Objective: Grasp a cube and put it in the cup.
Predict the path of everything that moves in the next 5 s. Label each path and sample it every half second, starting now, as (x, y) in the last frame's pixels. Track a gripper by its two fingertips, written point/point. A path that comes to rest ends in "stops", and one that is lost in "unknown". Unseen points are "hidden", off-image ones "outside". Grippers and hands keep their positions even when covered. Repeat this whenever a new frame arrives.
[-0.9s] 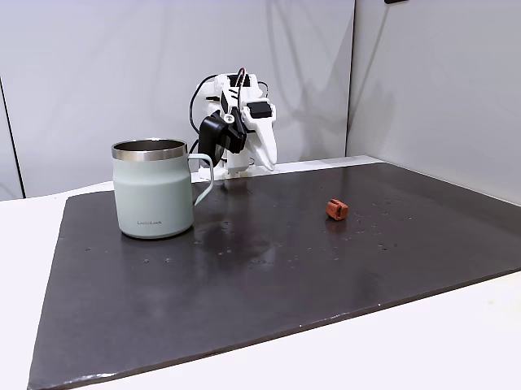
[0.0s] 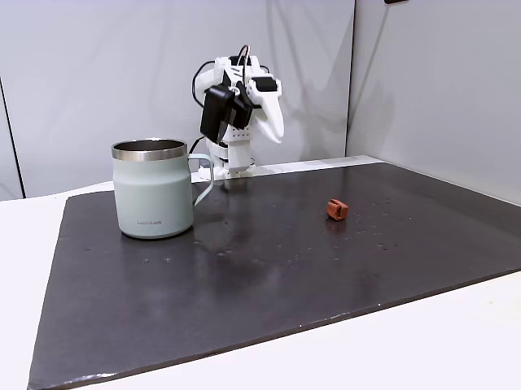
small red-brown cube: (337, 210) (337, 210) (337, 210) (337, 210) (337, 210) (337, 210) (337, 210) (337, 210) (334, 208) (348, 178) (345, 104)
gripper: (279, 145)/(279, 145) (305, 122)/(305, 122) (323, 142)/(323, 142) (339, 165)/(339, 165) (339, 173)/(339, 173) (338, 181)/(349, 184) (337, 201)/(348, 209) (333, 212)/(343, 222) (334, 211)/(337, 214) (345, 183)/(348, 185) (342, 112)/(345, 109)

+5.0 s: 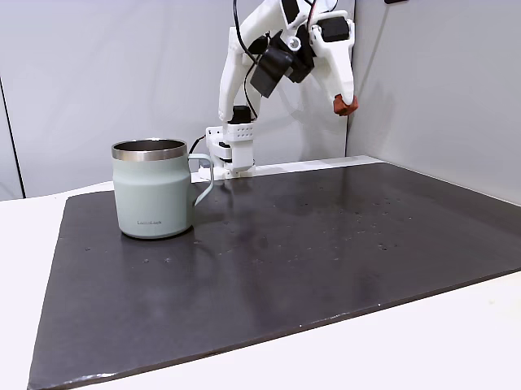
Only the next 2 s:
small red-brown cube: (345, 104) (287, 95) (170, 89) hidden hidden
gripper: (342, 112)/(345, 109) (283, 104)/(282, 100) (172, 97)/(165, 93) (148, 123)/(140, 121) (162, 130)/(141, 127)

